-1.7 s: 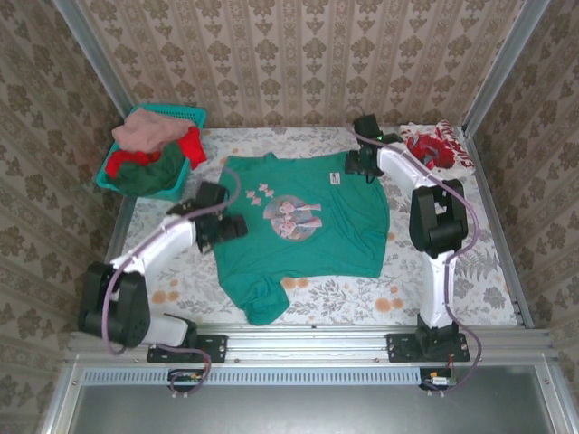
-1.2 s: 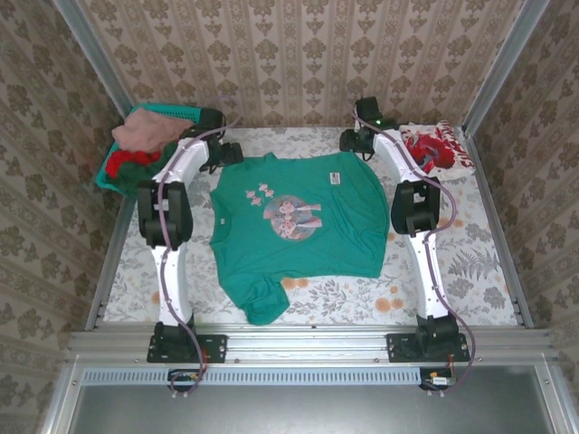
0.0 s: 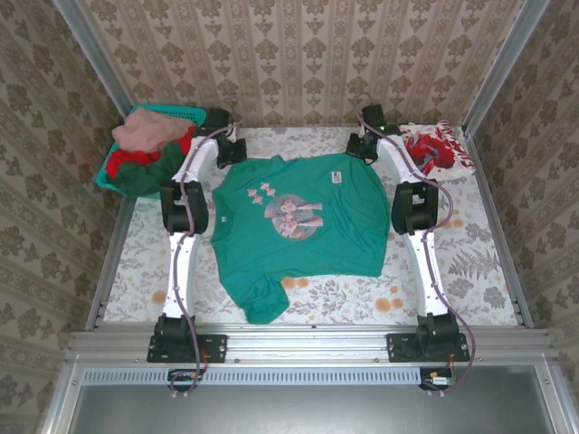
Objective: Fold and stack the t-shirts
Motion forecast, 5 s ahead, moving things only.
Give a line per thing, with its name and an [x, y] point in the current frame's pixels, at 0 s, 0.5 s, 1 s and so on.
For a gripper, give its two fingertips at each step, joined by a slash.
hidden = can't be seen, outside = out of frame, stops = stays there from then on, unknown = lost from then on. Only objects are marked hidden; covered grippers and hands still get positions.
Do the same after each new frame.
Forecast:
robot's left gripper: [243, 159]/[243, 159] [239, 136]/[239, 136] [233, 184]/[233, 184] [232, 198]/[235, 198] [225, 200]/[238, 196] [239, 188]/[254, 187] [229, 205]/[243, 203] [249, 171]/[268, 173] [262, 185]/[267, 186] [259, 174]/[266, 175] [258, 188]/[263, 188]
robot's right gripper: [353, 152]/[353, 152] [356, 140]/[357, 140] [362, 179]/[362, 179] [359, 190]/[365, 191] [352, 179]/[360, 180] [349, 198]/[356, 199] [357, 200]/[365, 202] stops

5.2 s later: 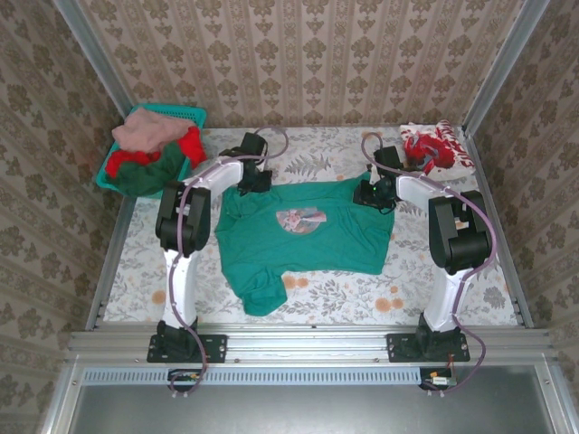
robot's left gripper: [261, 188]/[261, 188] [268, 186]/[269, 186] [275, 224]/[276, 224] [259, 225]/[277, 223] [249, 209]/[260, 207] [248, 233]/[257, 232] [239, 237]/[251, 237] [259, 222]/[270, 221] [259, 245]/[269, 246] [255, 215]/[269, 217] [259, 196]/[269, 195]
robot's right gripper: [357, 200]/[366, 202] [357, 198]/[366, 200] [356, 198]/[365, 200] [338, 193]/[346, 194] [304, 197]/[313, 197] [317, 195]/[326, 195] [331, 201]/[340, 201] [349, 195]/[358, 196] [357, 199]/[366, 201] [353, 197]/[362, 199] [346, 187]/[355, 190]

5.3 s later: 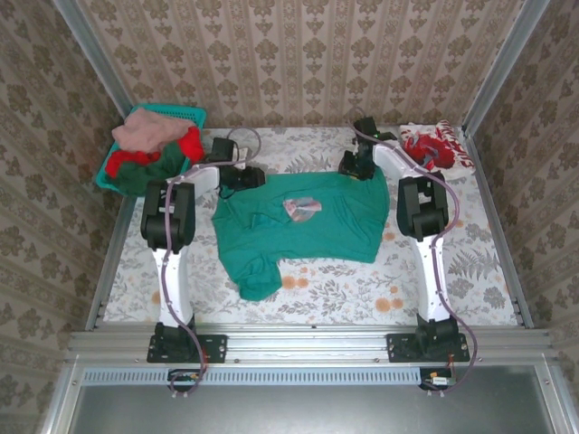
robot's left gripper: [253, 184]/[263, 182] [250, 184]/[262, 181] [250, 183]/[261, 179] [250, 182]/[262, 178] [238, 181]/[260, 172] [231, 260]/[256, 259] [234, 291]/[252, 291] [237, 285]/[248, 284] [240, 289]/[240, 289] [252, 296]/[252, 296] [244, 273]/[245, 273]
robot's right gripper: [344, 173]/[352, 176] [323, 178]/[333, 179] [259, 215]/[266, 213] [264, 237]/[269, 234] [306, 223]/[315, 221] [358, 251]/[372, 252] [362, 246]/[375, 248] [358, 246]/[371, 248] [360, 248]/[371, 250] [362, 251]/[371, 253] [367, 246]/[368, 246]

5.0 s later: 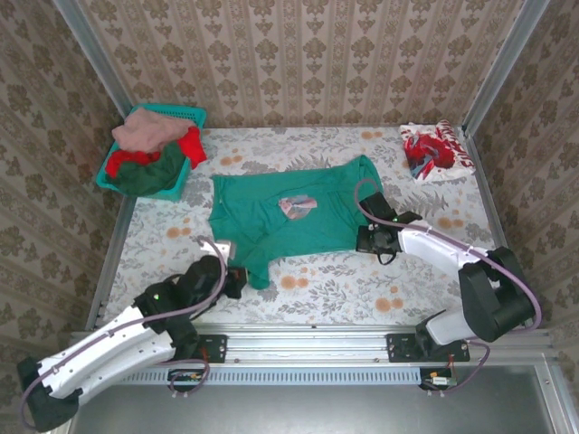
green t-shirt: [291, 216] [293, 201] [293, 198] [296, 195] [299, 193] stops
robot's left gripper: [244, 271]/[244, 271] [227, 199]/[227, 199] [240, 175]/[240, 175] [230, 180]/[230, 180] [235, 178]/[235, 178] [234, 180]/[234, 180] [233, 180]/[233, 179] [227, 180]/[241, 176] [253, 189]/[265, 187] [255, 190]/[268, 188] [264, 191]/[267, 190]
robot's right gripper: [367, 245]/[368, 245] [367, 203]/[368, 203] [362, 193]/[362, 193] [369, 190]/[369, 190] [365, 186]/[368, 186] [366, 181]/[376, 183] [354, 178]/[362, 180] [361, 185]/[370, 187] [354, 195]/[363, 197] stops

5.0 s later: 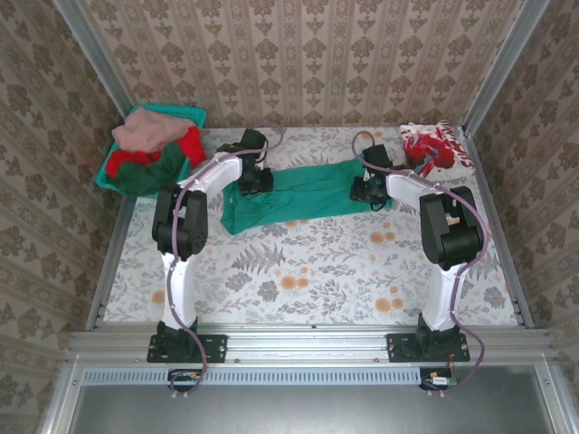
green t-shirt: [302, 193] [303, 192] [303, 192] [303, 193] [302, 193] [301, 193] [300, 193] [311, 207] [313, 214] [316, 216] [307, 221]
robot's left gripper: [263, 191]/[267, 190] [266, 178]/[266, 178] [272, 174]/[287, 174] [245, 190]/[265, 189] [239, 215]/[249, 212] [228, 209]/[247, 205] [243, 192]/[269, 188] [261, 167]/[286, 162] [274, 156]/[300, 154] [268, 185]/[294, 182] [303, 159]/[325, 160]
robot's right gripper: [355, 195]/[364, 197] [355, 196]/[364, 197] [354, 196]/[363, 198] [350, 197]/[359, 199] [353, 200]/[361, 201] [358, 204]/[367, 206] [348, 176]/[357, 178] [344, 221]/[353, 222] [345, 212]/[357, 213] [350, 226]/[360, 227] [328, 260]/[339, 260]

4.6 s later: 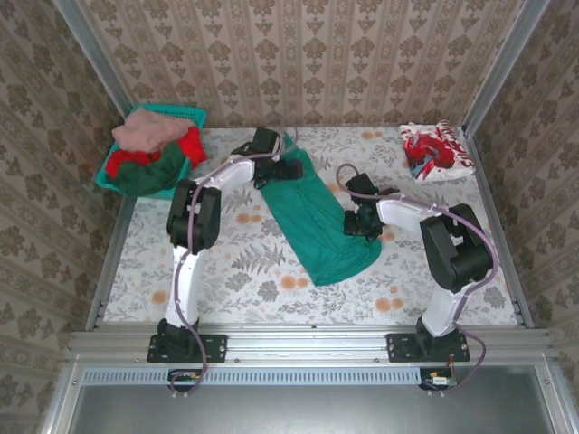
green t-shirt: [317, 216] [304, 222] [304, 222] [304, 222] [304, 222] [304, 222] [303, 222] [303, 221] [303, 214] [303, 197] [302, 187]
robot's left gripper: [272, 177]/[298, 174] [306, 161]/[328, 161] [260, 176]/[285, 175] [245, 262]/[267, 260] [253, 277]/[273, 275] [254, 278]/[266, 276] [258, 279]/[274, 276] [263, 278]/[269, 277] [273, 271]/[273, 271] [273, 212]/[273, 212] [273, 183]/[273, 183]
robot's right gripper: [350, 231]/[360, 231] [325, 262]/[337, 262] [336, 265]/[347, 264] [327, 289]/[337, 287] [340, 274]/[353, 275] [337, 279]/[350, 281] [333, 278]/[345, 280] [321, 275]/[333, 277] [330, 274]/[331, 275] [328, 215]/[328, 215] [326, 185]/[326, 185]

